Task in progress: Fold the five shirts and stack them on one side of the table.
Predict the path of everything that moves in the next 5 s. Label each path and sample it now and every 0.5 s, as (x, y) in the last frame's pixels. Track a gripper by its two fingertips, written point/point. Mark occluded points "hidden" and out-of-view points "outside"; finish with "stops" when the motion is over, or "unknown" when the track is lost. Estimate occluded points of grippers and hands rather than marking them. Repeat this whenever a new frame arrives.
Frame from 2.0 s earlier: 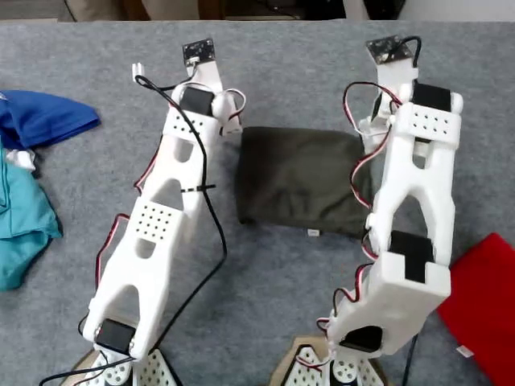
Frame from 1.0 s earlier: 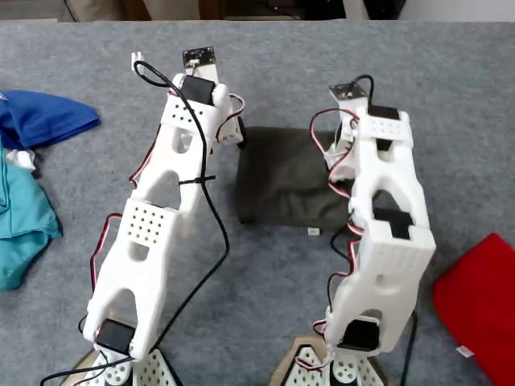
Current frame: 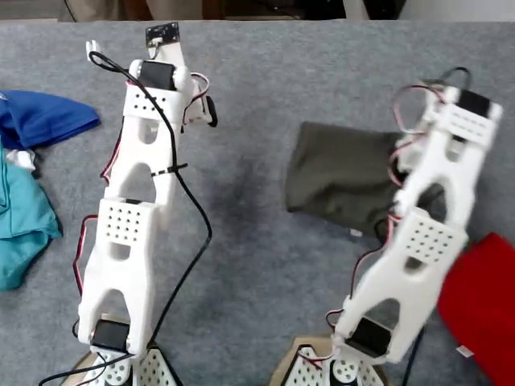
folded dark olive shirt: (356, 180) (415, 213) (450, 251) (479, 282) (488, 294) (489, 299) stops
teal printed T-shirt: (16, 219) (16, 219) (16, 219) (16, 219) (16, 219) (16, 219) (16, 219) (17, 218) (21, 214) (24, 209) (69, 195)
left gripper: (212, 126)/(179, 130) (212, 126)/(177, 130) (211, 133)/(178, 137) (210, 133)/(177, 137) (201, 124)/(169, 130) (176, 111)/(143, 120) (101, 107)/(71, 125) outside outside (47, 153)/(40, 156) (160, 171)/(150, 170)
right gripper: (396, 182)/(405, 185) (467, 228)/(472, 235) (495, 288)/(498, 295) outside outside outside (476, 274)/(493, 283) (400, 197)/(428, 192) (388, 194)/(417, 186) (376, 191)/(405, 181) (383, 193)/(412, 185)

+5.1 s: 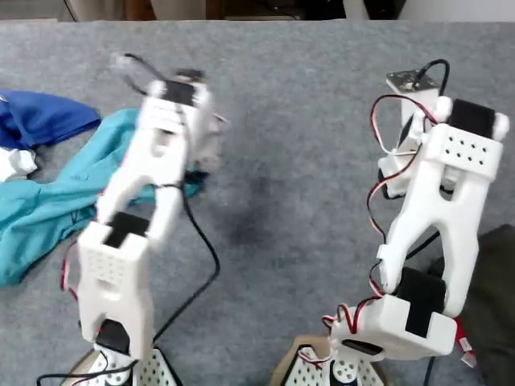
teal printed T-shirt: (84, 191) (91, 188) (99, 184) (113, 177) (128, 170) (128, 174) (118, 184) (114, 188) (114, 188) (139, 174) (180, 151)
left gripper: (197, 177)/(187, 175) (157, 197)/(132, 199) (62, 189)/(40, 198) (103, 185)/(86, 190) (144, 180)/(133, 182) outside outside outside outside outside outside
right gripper: (387, 195)/(416, 187) (358, 187)/(385, 174) (313, 173)/(337, 154) (315, 172)/(340, 154) (317, 170)/(342, 153) (298, 172)/(322, 154) (266, 177)/(286, 155) (194, 196)/(208, 174) (126, 250)/(130, 238) (155, 236)/(157, 229) (250, 176)/(254, 170)

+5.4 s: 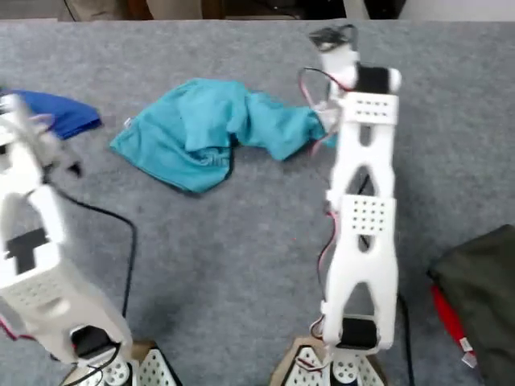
teal printed T-shirt: (212, 132) (237, 129) (230, 129) (231, 129) (230, 129) (227, 129) (214, 121) (200, 112) (187, 103) (207, 126) (214, 145)
left gripper: (79, 175)/(47, 179) (174, 125)/(150, 150) (131, 117)/(115, 141) (153, 122)/(133, 146) (139, 126)/(133, 131) (130, 113)/(125, 117) (117, 78)/(111, 83) (104, 44)/(96, 49) (90, 10)/(82, 14) (31, 11)/(25, 16) (14, 19)/(6, 24)
right gripper: (326, 129)/(332, 124) (356, 132)/(364, 130) (356, 132)/(364, 130) (356, 132)/(364, 130) (356, 132)/(364, 130) (356, 132)/(364, 130) (337, 129)/(345, 126) (318, 125)/(326, 122) (299, 122)/(307, 117) (367, 114)/(374, 108) (389, 118)/(396, 111)

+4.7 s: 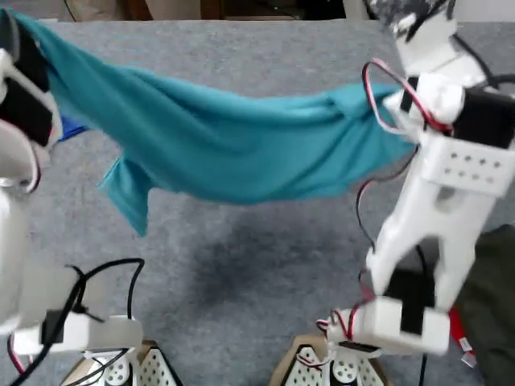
teal printed T-shirt: (216, 135) (213, 151) (233, 143) (215, 141) (197, 139) (190, 138) (190, 138) (190, 138) (190, 138) (186, 133) (180, 124)
left gripper: (8, 11)/(2, 16) (18, 24)/(10, 29) (109, 71)/(102, 77) (83, 79)/(76, 86) (56, 88)/(49, 95) (43, 92)/(37, 98) (39, 92)/(33, 99) (37, 92)/(32, 99) (37, 92)/(31, 99) (42, 90)/(36, 97) (50, 81)/(43, 87)
right gripper: (394, 111)/(402, 105) (385, 122)/(392, 116) (352, 87)/(359, 81) (303, 110)/(313, 98) (253, 134)/(266, 115) (212, 172)/(223, 150) (177, 221)/(183, 197) (167, 239)/(169, 216) (175, 227)/(176, 212) (179, 189)/(182, 181) (206, 121)/(213, 110)

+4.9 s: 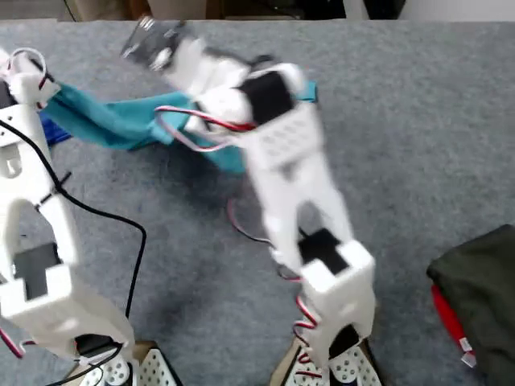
teal printed T-shirt: (179, 121) (185, 137) (225, 233) (225, 177) (229, 158) (232, 169) (233, 177) stops
left gripper: (56, 84)/(50, 91) (23, 68)/(14, 72) (0, 156)/(0, 165) (64, 95)/(56, 101) (108, 72)/(101, 79) (125, 83)/(118, 89) (131, 99)/(124, 105) (130, 108)/(124, 113) (130, 109)/(124, 115) (130, 112)/(124, 117) (115, 118)/(109, 123)
right gripper: (181, 122)/(187, 115) (304, 114)/(317, 88) (444, 165)/(475, 132) (283, 66)/(291, 58) (301, 34)/(307, 28) (301, 58)/(307, 52) (296, 85)/(303, 79) (319, 87)/(335, 76) (315, 90)/(330, 77) (290, 143)/(306, 130) (295, 165)/(305, 158)

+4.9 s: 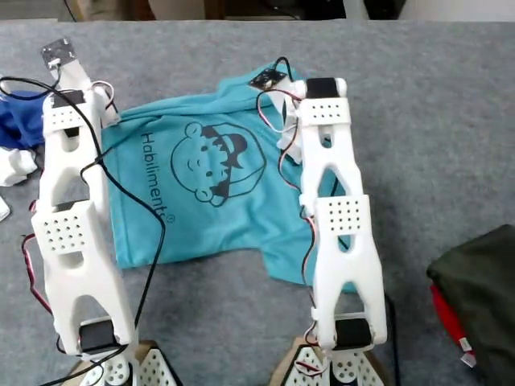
teal printed T-shirt: (232, 177) (232, 182) (235, 188) (235, 188) (235, 188) (237, 191) stops
left gripper: (117, 117)/(110, 121) (110, 122)/(104, 127) (107, 125)/(101, 129) (106, 123)/(100, 128) (109, 125)/(102, 129) (133, 132)/(121, 134) (130, 134)/(119, 136) stops
right gripper: (295, 161)/(304, 153) (299, 183)/(307, 177) (335, 204)/(346, 198) (309, 138)/(325, 125) (274, 146)/(288, 133) (286, 158)/(295, 150) (307, 162)/(315, 155) (301, 133)/(314, 122) (296, 126)/(311, 115) (297, 132)/(311, 121) (301, 132)/(314, 121)

